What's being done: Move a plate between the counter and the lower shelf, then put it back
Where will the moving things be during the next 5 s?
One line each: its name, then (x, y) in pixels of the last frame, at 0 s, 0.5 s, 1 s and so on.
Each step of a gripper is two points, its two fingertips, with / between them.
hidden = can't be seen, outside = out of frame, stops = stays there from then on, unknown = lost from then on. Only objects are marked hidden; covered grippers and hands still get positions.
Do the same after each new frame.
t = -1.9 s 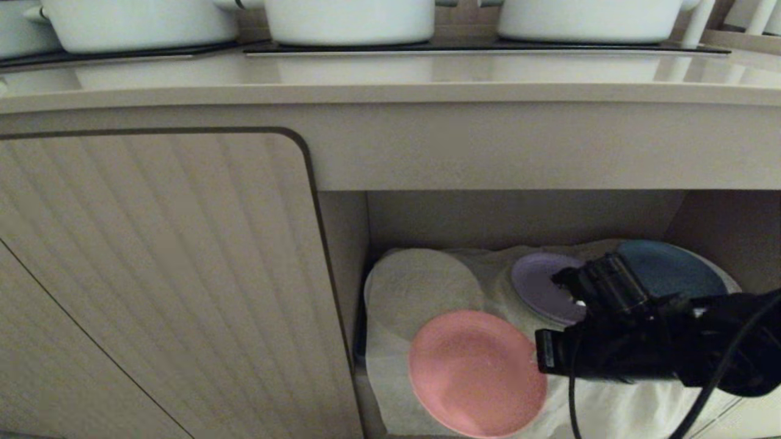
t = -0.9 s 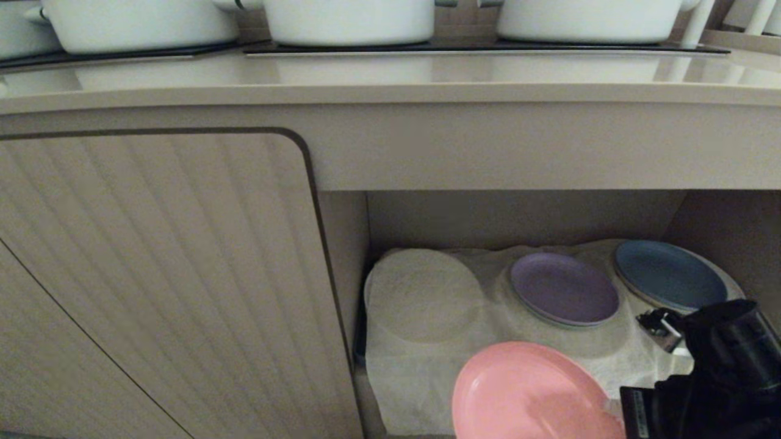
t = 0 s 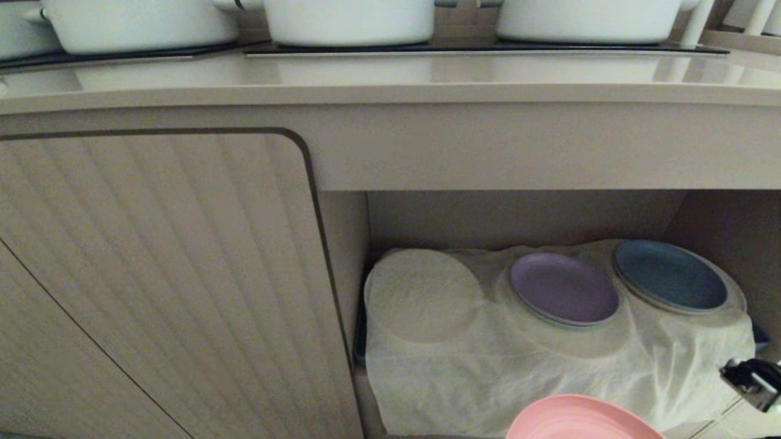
pink plate: (596, 438) (609, 438) (611, 438) (612, 438) (614, 438) (609, 438) stops

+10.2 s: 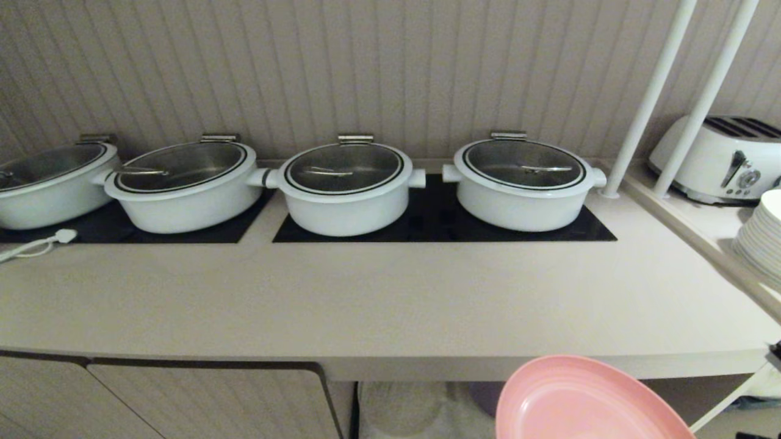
pink plate: (600, 437) (601, 436) (602, 434) (592, 420) (583, 405) (569, 377) (532, 290) (505, 286) stops
robot's right gripper: outside outside outside outside outside (651, 390)/(654, 391) (597, 300)/(600, 301) (555, 291)/(557, 292) (558, 292)/(560, 293) (557, 290)/(559, 290) (554, 286)/(566, 291)

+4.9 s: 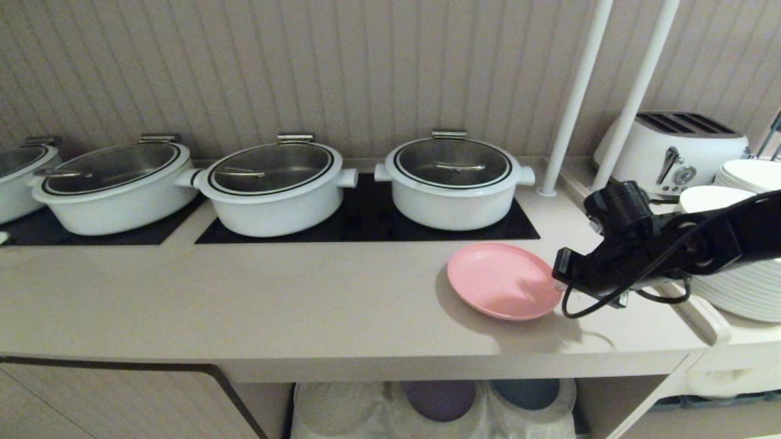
robot's right gripper: (558, 289)/(561, 290) (545, 279)/(578, 294) (552, 280)/(600, 302) (578, 291)/(638, 310) (601, 301)/(647, 314) (632, 304)/(634, 305) (669, 284)/(671, 284) (711, 307)/(714, 307) outside outside outside

